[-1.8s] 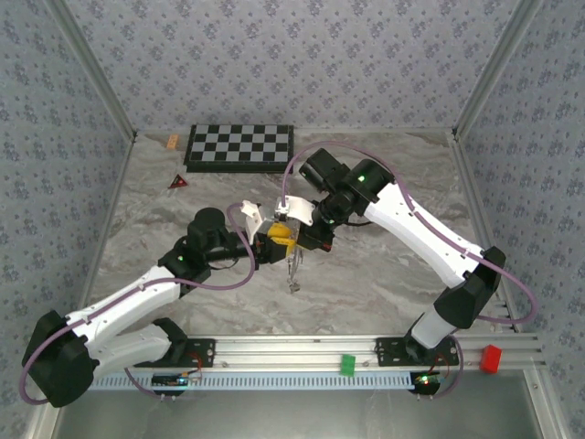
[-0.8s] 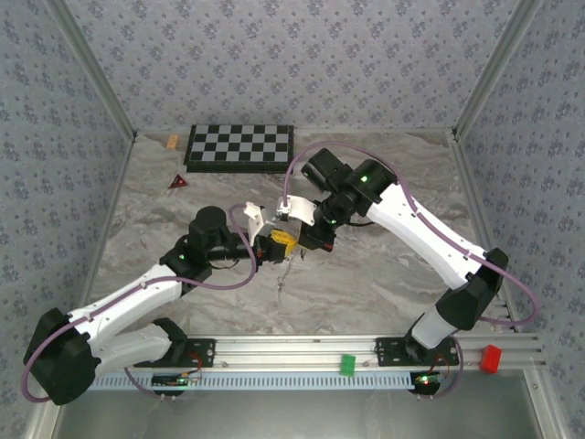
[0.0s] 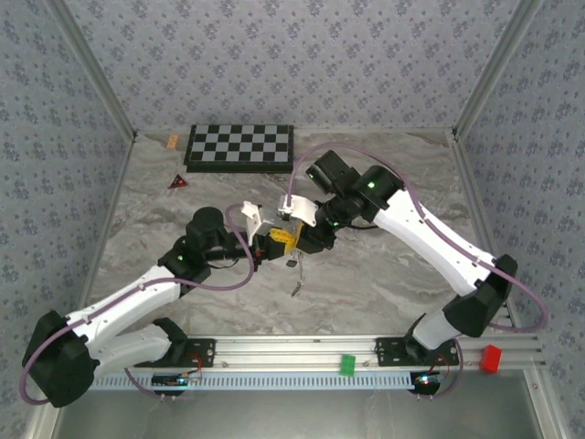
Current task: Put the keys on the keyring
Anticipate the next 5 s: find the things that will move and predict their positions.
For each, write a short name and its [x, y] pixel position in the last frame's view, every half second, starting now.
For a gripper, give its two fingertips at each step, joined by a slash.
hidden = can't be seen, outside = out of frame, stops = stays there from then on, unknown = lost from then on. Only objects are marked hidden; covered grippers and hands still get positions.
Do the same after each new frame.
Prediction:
metal keyring plate with small rings: [300, 259] [292, 240] [287, 238] [287, 234] [287, 233] [288, 229] [286, 230] [288, 233] stops
key with black tag: [292, 262] [289, 248] [279, 250] [281, 249] [282, 247] [278, 245] [277, 245] [280, 245] [282, 247] [277, 247] [283, 249]
key with black tag: hidden [295, 240] [291, 239] [290, 238] [290, 235] [286, 232] [286, 232] [290, 229] [294, 229] [297, 227] [299, 225]
robot's left gripper: [294, 239]/[295, 240] [289, 227]/[289, 228] [285, 224]/[285, 224] [284, 222]/[284, 223] [283, 221]/[284, 221] [283, 220]/[283, 220] [283, 220]/[283, 220] [283, 220]/[284, 220] [283, 220]/[283, 220] [284, 222]/[284, 222] [288, 226]/[288, 227]
robot's right gripper: [298, 246]/[299, 240] [311, 237]/[316, 227] [300, 222]/[303, 215] [295, 222]/[298, 215] [293, 235]/[297, 226] [287, 241]/[290, 229] [284, 239]/[288, 229] [292, 231]/[293, 228] [295, 232]/[295, 232] [298, 230]/[298, 230] [300, 228]/[300, 228]

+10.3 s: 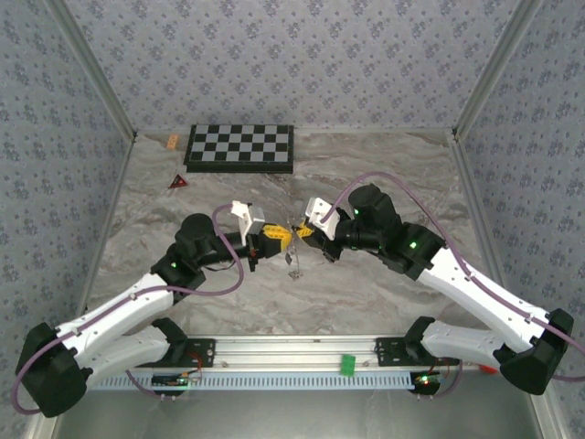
metal keyring plate with small rings: [294, 240] [298, 237] [290, 237] [283, 228] [254, 209] [256, 204] [267, 205] [283, 216] [293, 221] stops
key with black tag: [288, 257] [294, 257] [282, 255] [274, 251] [247, 223] [247, 217] [261, 219] [263, 230] [268, 234] stops
key with black tag: [297, 229] [300, 228] [299, 221] [291, 207] [259, 189] [262, 195] [277, 205] [298, 217] [310, 226] [316, 232] [316, 236]
key with black tag: hidden hidden hidden hidden hidden hidden [266, 214] [274, 219] [286, 222] stops
robot's left gripper: [291, 234]/[291, 235] [294, 233]/[295, 235] [270, 211]/[286, 236] [237, 203]/[263, 223] [215, 204]/[245, 219] stops
robot's right gripper: [299, 231]/[299, 231] [301, 230]/[301, 230] [305, 223]/[305, 223] [295, 213]/[295, 213] [261, 194]/[261, 194] [261, 191]/[261, 191] [281, 209]/[281, 209] [301, 220]/[301, 220] [314, 225]/[314, 225] [319, 231]/[320, 230] [322, 239]/[327, 236]

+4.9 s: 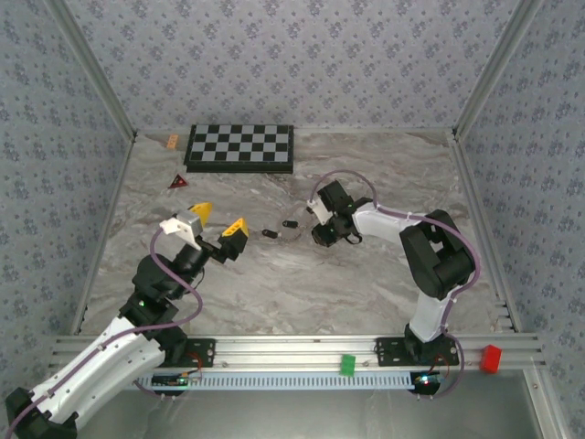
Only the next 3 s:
robot's left gripper: [212, 205]/[242, 218] [214, 205]/[244, 218] [220, 203]/[253, 205] [180, 204]/[215, 197] [153, 222]/[186, 218] [167, 217]/[198, 214] [167, 214]/[198, 212]
robot's right gripper: [321, 237]/[325, 234] [328, 240]/[335, 237] [355, 221]/[383, 218] [387, 211]/[421, 217] [394, 210]/[427, 214] [397, 218]/[429, 221] [398, 204]/[429, 208]

